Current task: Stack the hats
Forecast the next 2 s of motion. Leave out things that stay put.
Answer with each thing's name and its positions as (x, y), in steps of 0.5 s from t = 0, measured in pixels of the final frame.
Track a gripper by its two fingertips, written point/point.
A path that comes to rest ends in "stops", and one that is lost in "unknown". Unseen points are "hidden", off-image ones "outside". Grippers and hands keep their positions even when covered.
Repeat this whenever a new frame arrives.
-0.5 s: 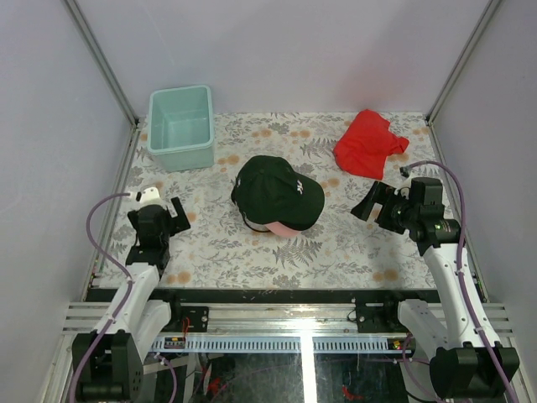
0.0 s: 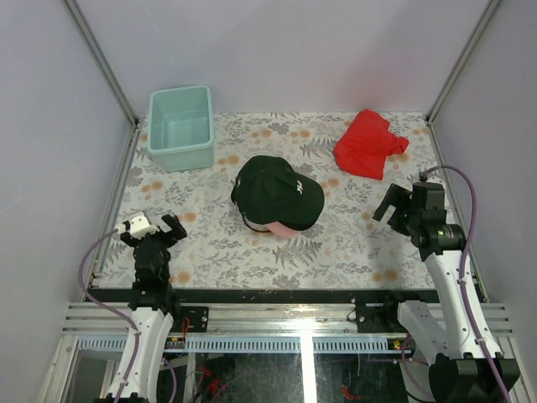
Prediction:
robot's right gripper: (377, 212)/(404, 225) (385, 215)/(414, 225) (369, 228)/(397, 227) (371, 226)/(399, 226) (369, 220)/(398, 217)

